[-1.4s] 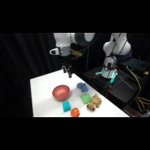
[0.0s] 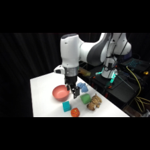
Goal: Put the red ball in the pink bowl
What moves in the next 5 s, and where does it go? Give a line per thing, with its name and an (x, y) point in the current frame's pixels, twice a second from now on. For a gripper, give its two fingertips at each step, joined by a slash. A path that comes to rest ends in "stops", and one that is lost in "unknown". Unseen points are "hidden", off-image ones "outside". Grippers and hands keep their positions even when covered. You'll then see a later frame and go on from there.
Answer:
red patterned ball: (75, 112) (75, 112) (75, 112) (75, 112) (76, 112) (75, 109) (68, 96) (59, 84) (57, 81) (59, 85) (61, 88)
black robot gripper: (75, 98)/(68, 90) (78, 108)/(71, 99) (82, 114)/(73, 105) (80, 114)/(74, 107) (79, 113)/(75, 109) (77, 109)/(74, 106) (69, 96)/(68, 93) (61, 84)/(59, 82) (59, 82)/(57, 80) (60, 85)/(59, 83) (61, 87)/(59, 84)

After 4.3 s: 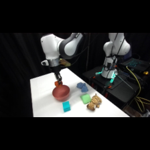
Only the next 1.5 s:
red patterned ball: (59, 84) (60, 87) (62, 90) (63, 93)
black robot gripper: (60, 85)/(58, 82) (61, 86)/(59, 84) (61, 88)/(60, 85) (62, 90)/(60, 87)

